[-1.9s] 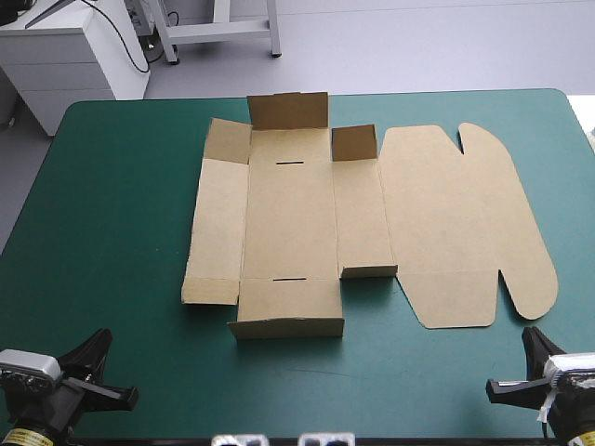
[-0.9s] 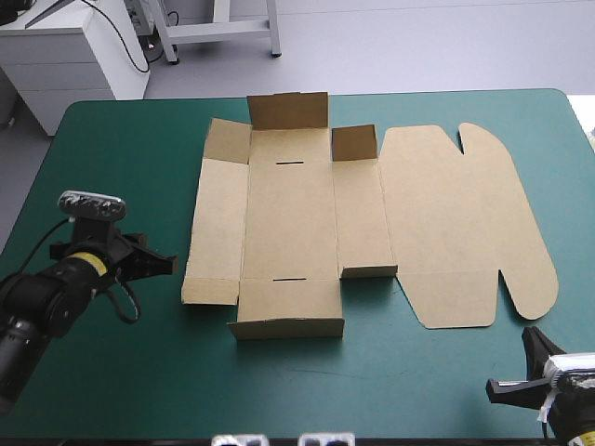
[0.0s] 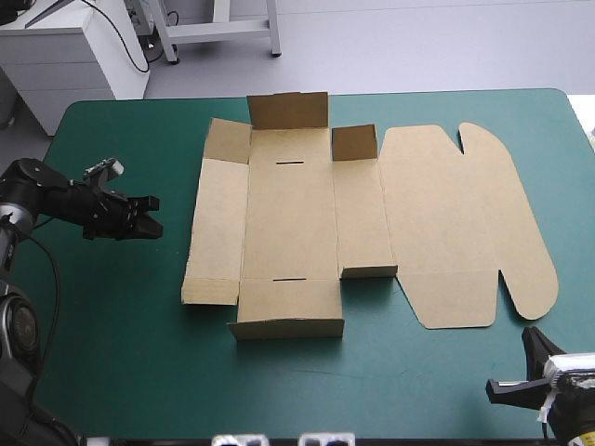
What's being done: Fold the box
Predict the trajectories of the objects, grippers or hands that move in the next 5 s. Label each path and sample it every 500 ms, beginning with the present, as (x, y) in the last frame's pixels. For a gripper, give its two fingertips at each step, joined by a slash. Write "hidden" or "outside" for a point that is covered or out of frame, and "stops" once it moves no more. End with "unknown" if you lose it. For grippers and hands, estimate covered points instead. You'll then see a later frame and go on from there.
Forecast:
brown cardboard box: (366, 220) (368, 220) (371, 220) (373, 220) (362, 242) (351, 264) (334, 279) (316, 275) (321, 278) (333, 288) (331, 297)
left gripper: (147, 227)/(162, 230) (174, 231)/(189, 233) (201, 236)/(217, 235) (228, 241)/(244, 237) (230, 229)/(242, 229) (232, 218)/(240, 221) (231, 200)/(235, 212) (237, 129)/(239, 171) (254, 96)/(255, 144) (273, 116)/(272, 155) (277, 139)/(275, 174)

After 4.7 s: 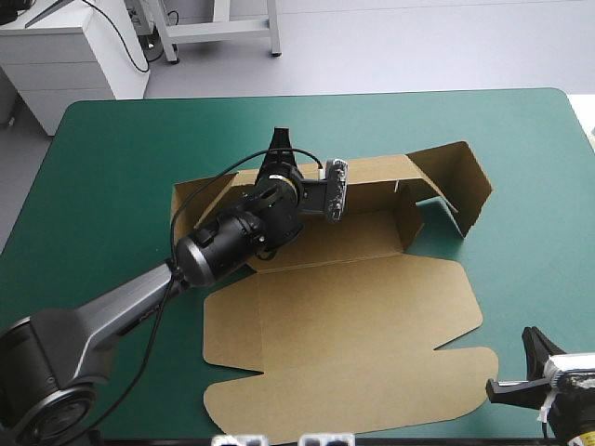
brown cardboard box: (338, 293) (330, 296) (330, 295) (330, 295) (330, 295) (330, 295) (330, 295) (326, 297) stops
right gripper: (488, 389)/(528, 330) (488, 389)/(528, 330) (491, 359)/(530, 306) (477, 234)/(513, 206) (437, 133)/(467, 129) (416, 118)/(444, 125) (413, 130)/(440, 145) (417, 160)/(440, 174) (423, 194)/(441, 205) (426, 177)/(443, 180) (429, 158)/(446, 152)

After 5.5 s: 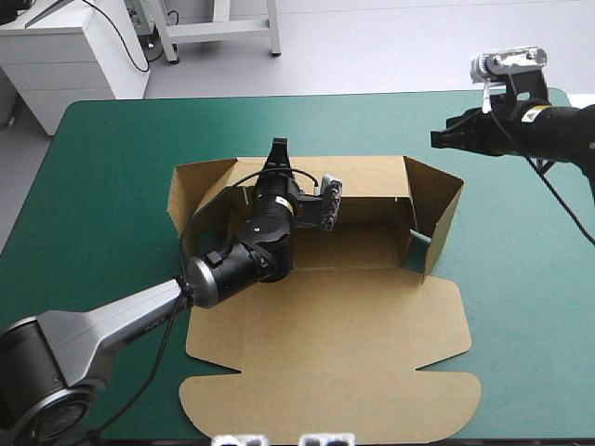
left gripper: (280, 139)/(278, 173) (280, 139)/(278, 173) (280, 139)/(278, 173) (280, 139)/(278, 173) (280, 139)/(278, 173) (280, 139)/(278, 173) (280, 139)/(278, 173) (280, 140)/(278, 173) (281, 140)/(279, 176) (283, 141)/(280, 179) (296, 158)/(291, 193)
right gripper: (431, 139)/(448, 125) (424, 157)/(441, 156) (417, 181)/(434, 189) (411, 228)/(425, 220) (409, 251)/(415, 228) (411, 266)/(403, 246) (407, 264)/(396, 244) (395, 268)/(388, 246) (389, 261)/(396, 239) (383, 255)/(404, 232) (380, 246)/(408, 224)

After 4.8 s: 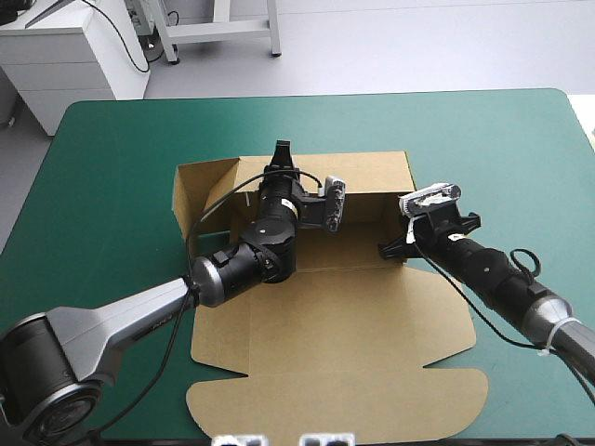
brown cardboard box: (324, 297) (335, 291) (337, 288) (337, 287) (337, 285) (337, 284) (337, 283) (338, 283) (344, 282) (358, 283) (364, 289)
left gripper: (284, 141)/(281, 180) (313, 179)/(304, 209) (328, 206)/(318, 231) (310, 210)/(312, 245) (242, 181)/(276, 246) (173, 153)/(240, 248) (154, 172)/(169, 213) (124, 193)/(139, 215) (105, 205)/(121, 217) (109, 200)/(123, 212) (112, 199)/(124, 210)
right gripper: (380, 251)/(409, 229) (379, 240)/(408, 217) (377, 234)/(406, 212) (377, 229)/(406, 209) (383, 223)/(407, 205) (389, 216)/(409, 202) (390, 215)/(409, 201) (390, 212)/(409, 200) (395, 204)/(416, 197) (409, 186)/(433, 192) (408, 176)/(437, 192)

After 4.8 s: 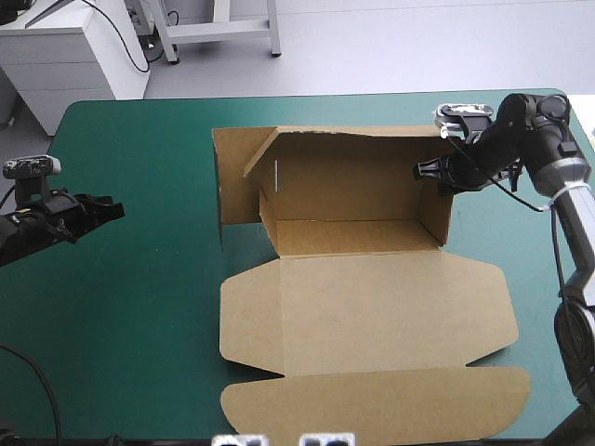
brown cardboard box: (362, 284) (367, 296) (364, 283) (363, 275) (363, 276) (362, 276) (354, 263) (350, 243) (323, 246) (348, 240) (358, 238)
left gripper: (111, 200)/(124, 211) (113, 198)/(125, 209) (115, 196)/(125, 207) (116, 195)/(125, 205) (116, 195)/(125, 205) (116, 195)/(125, 205) (119, 194)/(126, 203) (132, 197)/(134, 207) (156, 206)/(157, 215) (211, 189)/(213, 197) (219, 179)/(220, 187)
right gripper: (416, 172)/(441, 189) (396, 184)/(430, 198) (383, 172)/(411, 185) (376, 168)/(401, 181) (378, 179)/(403, 191) (381, 186)/(407, 198) (389, 171)/(417, 176) (396, 156)/(424, 156) (381, 158)/(408, 159) (381, 154)/(408, 156) (386, 154)/(413, 155)

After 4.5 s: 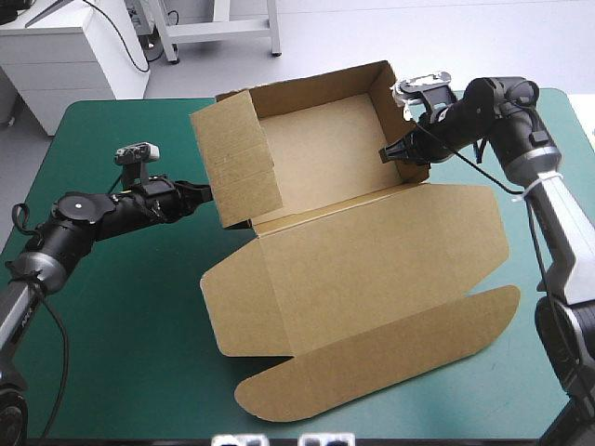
brown cardboard box: (350, 240) (358, 237) (365, 236) (366, 236) (362, 231) (358, 220) (353, 216) (349, 219) (348, 219) (345, 220) (341, 221)
left gripper: (214, 189)/(216, 196) (219, 179)/(220, 186) (227, 174)/(228, 181) (239, 170)/(240, 177) (247, 162)/(248, 170) (250, 164)/(251, 172) (254, 164)/(255, 173) (256, 162)/(257, 171) (251, 165)/(252, 174) (243, 170)/(245, 178) (238, 170)/(240, 179)
right gripper: (381, 154)/(408, 156) (386, 154)/(413, 155) (389, 154)/(416, 154) (390, 154)/(416, 154) (389, 151)/(416, 151) (389, 144)/(416, 143) (381, 144)/(409, 141) (370, 148)/(399, 144) (369, 147)/(399, 143) (360, 150)/(391, 142) (350, 154)/(381, 143)

